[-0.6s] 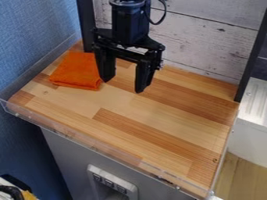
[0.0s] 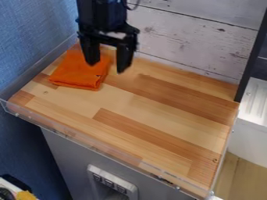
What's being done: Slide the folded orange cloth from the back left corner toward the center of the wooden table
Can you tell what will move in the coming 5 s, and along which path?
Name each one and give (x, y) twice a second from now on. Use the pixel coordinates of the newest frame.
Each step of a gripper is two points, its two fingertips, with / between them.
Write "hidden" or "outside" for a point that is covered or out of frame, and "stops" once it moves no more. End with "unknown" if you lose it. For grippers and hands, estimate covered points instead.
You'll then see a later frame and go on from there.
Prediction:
folded orange cloth: (81, 71) (81, 71) (81, 71) (81, 71) (81, 71) (81, 71) (81, 71) (81, 75) (84, 82) (89, 87) (95, 91)
black robot gripper: (92, 64)/(121, 72) (84, 46)/(110, 52) (76, 28)/(99, 32) (75, 31)/(92, 33) (80, 46)/(85, 47) (83, 60)/(87, 61) (85, 71)/(88, 71) (87, 78)/(90, 78) (91, 85)/(94, 85) (97, 89)/(100, 90) (102, 92)/(106, 93)

